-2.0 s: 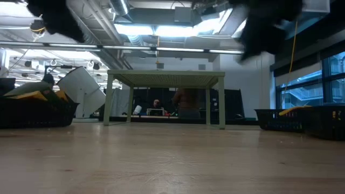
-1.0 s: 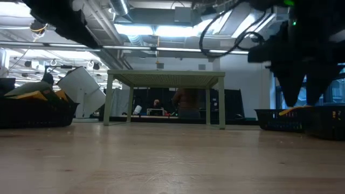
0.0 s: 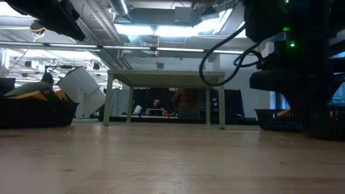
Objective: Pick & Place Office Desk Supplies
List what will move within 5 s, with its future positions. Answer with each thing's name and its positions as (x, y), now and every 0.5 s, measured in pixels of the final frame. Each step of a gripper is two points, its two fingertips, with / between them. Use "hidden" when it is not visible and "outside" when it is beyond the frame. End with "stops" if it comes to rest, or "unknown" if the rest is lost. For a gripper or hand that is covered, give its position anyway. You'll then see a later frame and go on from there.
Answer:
black plastic basket with yellow tool: (327, 122) (319, 117) (280, 90) (220, 51) (182, 35) (176, 55) (170, 58) (169, 60) (169, 62) stops
black slotted plastic basket: (287, 121) (279, 120) (275, 120) stops
robot's right gripper: (305, 117)/(319, 113) (326, 117)/(327, 117) (318, 54)/(318, 54) (218, 6)/(218, 7) (182, 25)/(182, 25) (181, 56)/(181, 56) (176, 56)/(177, 56) (175, 56)/(175, 57) (174, 56)/(175, 57) (192, 43)/(194, 44) (228, 44)/(230, 46)

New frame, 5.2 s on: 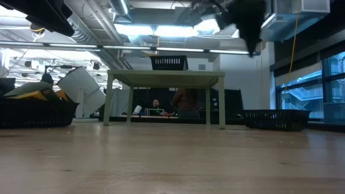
black slotted plastic basket: (275, 120) (275, 120) (275, 120) (275, 120) (276, 120) (287, 109) (259, 68) (222, 51) (213, 54) (208, 54) (205, 56)
robot's left gripper: (72, 35)/(62, 27) (73, 33)/(63, 25) (78, 32)/(69, 25) stops
robot's right gripper: (250, 50)/(251, 52) (300, 83)/(296, 83) (304, 104)/(293, 100) (303, 113)/(290, 108) (297, 112)/(293, 110) (291, 105)/(290, 105) (254, 46)/(254, 46) (213, 27)/(213, 27) (202, 36)/(203, 36) (196, 34)/(196, 34) (200, 34)/(200, 34)

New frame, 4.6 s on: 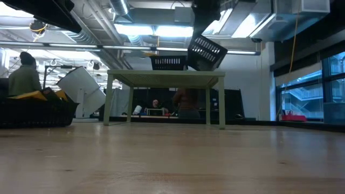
black slotted plastic basket: (206, 54) (205, 57) (204, 59) (202, 61) (200, 63) stops
black plastic basket with yellow boxes: (36, 112) (36, 112) (36, 112) (36, 112) (36, 112) (36, 112) (36, 112) (36, 112) (33, 109) (45, 79) (67, 59)
robot's left gripper: (79, 31)/(70, 26) (79, 31)/(70, 26) (80, 31)/(70, 26) (80, 31)/(71, 26) (80, 31)/(71, 26) (62, 38)/(50, 29) outside outside outside outside (66, 24)/(65, 24)
robot's right gripper: (196, 34)/(196, 34) (200, 35)/(200, 35) (193, 36)/(193, 36) (193, 44)/(193, 45) (190, 44)/(191, 44) (191, 33)/(194, 35) (199, 26)/(201, 29) (199, 23)/(201, 26) (199, 23)/(201, 26) (199, 23)/(201, 26) (210, 22)/(210, 25)

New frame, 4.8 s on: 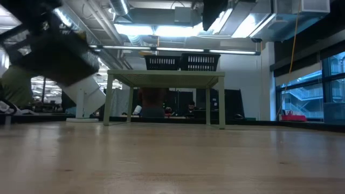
black plastic basket with yellow boxes: (54, 58) (85, 60) (116, 61) (124, 62) (124, 63) (125, 63) stops
robot's left gripper: (35, 39)/(34, 39) (99, 31)/(99, 32) (121, 57)/(121, 57) (128, 60)/(128, 60) (129, 60)/(128, 60) (136, 54)/(135, 55) (137, 31)/(137, 32) (103, 43)/(103, 43) (104, 58)/(104, 58) (109, 62)/(109, 62) (111, 65)/(111, 65)
robot's right gripper: (205, 23)/(206, 26) (211, 19)/(211, 22) (217, 19)/(216, 22) (217, 19)/(216, 22) (217, 19)/(216, 22) (217, 19)/(216, 22) (217, 19)/(216, 22) (217, 19)/(217, 22) (217, 19)/(217, 22) (218, 18)/(217, 21) (220, 14)/(219, 18)

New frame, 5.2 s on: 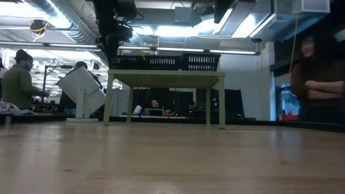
robot's left gripper: (113, 64)/(113, 64) (116, 64)/(116, 64) (110, 63)/(110, 63) (104, 27)/(104, 27) (96, 26)/(96, 26) (108, 27)/(108, 27) (108, 35)/(108, 35) (103, 57)/(103, 57) stops
robot's right gripper: (220, 14)/(219, 18) (220, 14)/(219, 18) (220, 14)/(219, 18) outside outside (256, 10)/(250, 16) (251, 49)/(249, 52) (256, 68)/(254, 70) (268, 73)/(265, 76) (273, 68)/(270, 72) (277, 68)/(274, 72)

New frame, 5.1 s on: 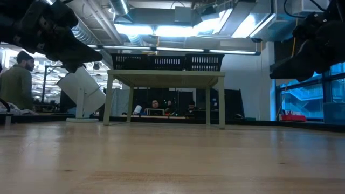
robot's right gripper: (277, 67)/(274, 72) (275, 72)/(272, 77) (274, 76)/(273, 82) (278, 77)/(276, 84) (287, 77)/(282, 85) stops

